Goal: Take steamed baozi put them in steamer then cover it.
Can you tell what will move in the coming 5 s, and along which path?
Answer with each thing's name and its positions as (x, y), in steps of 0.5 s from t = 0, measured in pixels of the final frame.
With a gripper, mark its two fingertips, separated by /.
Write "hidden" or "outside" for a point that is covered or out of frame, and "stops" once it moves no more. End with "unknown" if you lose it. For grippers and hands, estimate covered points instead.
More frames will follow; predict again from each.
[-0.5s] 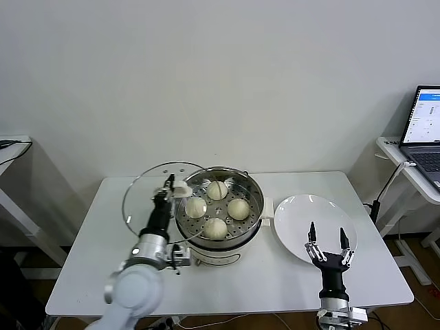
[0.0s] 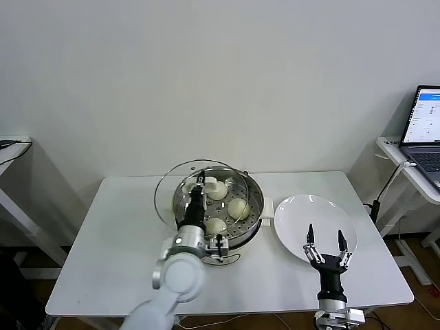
glass lid with white handle: (201, 197) (209, 199) (217, 200) stops
robot's left gripper: (202, 172)/(202, 174) (215, 173)/(215, 175) (221, 175)/(221, 178) (221, 177)/(221, 179) (220, 179)/(220, 181) (218, 178)/(218, 188) (200, 173)/(208, 192) (137, 187)/(167, 200) (113, 210)/(146, 218) (109, 216)/(143, 222) (114, 216)/(147, 222)
robot's right gripper: (343, 232)/(314, 226) (341, 232)/(312, 226) (340, 232)/(312, 227) (338, 232)/(310, 227) (337, 232)/(308, 227) (335, 232)/(307, 227) (334, 233)/(306, 228) (332, 228)/(302, 225) (334, 222)/(303, 220) (337, 223)/(306, 221) (340, 227)/(309, 224)

